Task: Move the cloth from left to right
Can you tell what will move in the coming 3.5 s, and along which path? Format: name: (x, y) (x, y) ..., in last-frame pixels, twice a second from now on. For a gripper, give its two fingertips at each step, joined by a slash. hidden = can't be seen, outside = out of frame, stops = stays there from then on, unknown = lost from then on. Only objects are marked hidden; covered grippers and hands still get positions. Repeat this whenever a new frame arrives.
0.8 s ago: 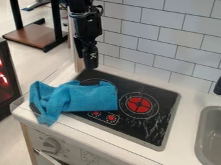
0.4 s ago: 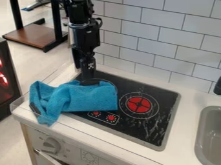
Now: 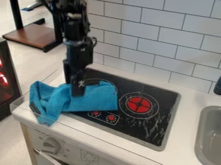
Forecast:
blue cloth: (71, 99) (72, 99) (73, 99) (93, 94) (113, 97) (123, 101) (124, 106) (124, 110)
black robot gripper: (78, 96)/(68, 84) (80, 103)/(70, 90) (82, 110)/(71, 96) (104, 105)/(93, 92) (123, 110)/(112, 95) (132, 115)/(122, 100) (134, 117)/(124, 102) (135, 117)/(125, 103)

